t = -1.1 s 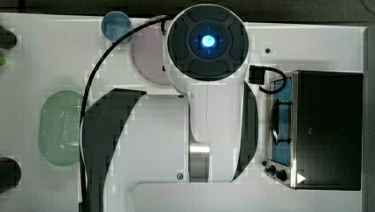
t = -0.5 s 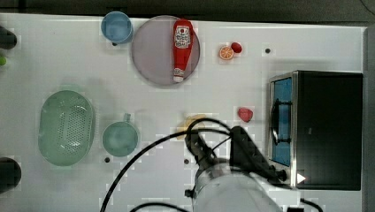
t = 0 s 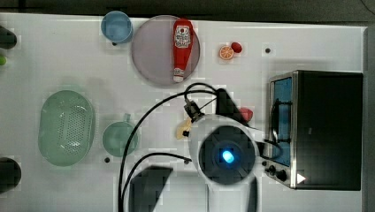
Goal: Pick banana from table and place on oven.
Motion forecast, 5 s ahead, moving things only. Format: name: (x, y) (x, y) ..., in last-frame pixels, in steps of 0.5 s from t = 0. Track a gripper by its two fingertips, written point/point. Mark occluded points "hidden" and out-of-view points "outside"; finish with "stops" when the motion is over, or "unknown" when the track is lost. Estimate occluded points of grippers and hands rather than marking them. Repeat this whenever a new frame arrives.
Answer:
peeled toy banana: (192, 127) hidden hidden hidden hidden hidden hidden (287, 106) (339, 117) hidden hidden
gripper: (214, 143)/(195, 114) (200, 149)/(184, 127) (200, 140)/(186, 120) (194, 138)/(181, 121) (191, 134)/(185, 125) (192, 120)/(186, 113) (199, 112)/(191, 100) (298, 120)/(290, 105) (358, 147)/(347, 134) (343, 150)/(322, 130) (337, 131)/(309, 109)

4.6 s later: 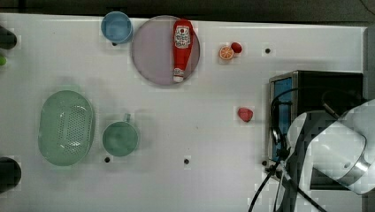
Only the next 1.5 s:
gripper: (344, 147)/(320, 126) (322, 123)/(293, 101) (241, 124)/(217, 89) (207, 142)/(184, 106)

